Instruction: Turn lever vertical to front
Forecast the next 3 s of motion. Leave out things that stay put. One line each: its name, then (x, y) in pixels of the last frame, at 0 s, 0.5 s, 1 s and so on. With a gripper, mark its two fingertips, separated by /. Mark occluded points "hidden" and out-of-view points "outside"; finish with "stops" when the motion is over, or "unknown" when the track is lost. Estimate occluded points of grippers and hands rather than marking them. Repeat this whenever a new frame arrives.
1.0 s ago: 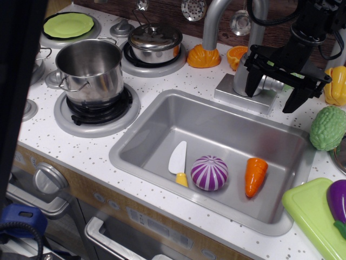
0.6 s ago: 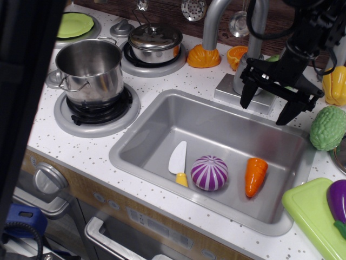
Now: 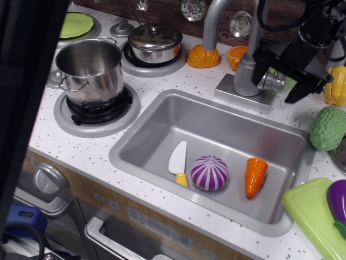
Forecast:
silver faucet lever: (282, 71) (282, 71) (282, 71) (281, 75) (272, 98) stops
black robot gripper: (254, 84)/(289, 102) (266, 57)/(298, 76) (276, 57)/(295, 67) (270, 80)/(288, 87) (267, 106)/(277, 108) (283, 109)/(295, 112) (271, 105)/(304, 115)

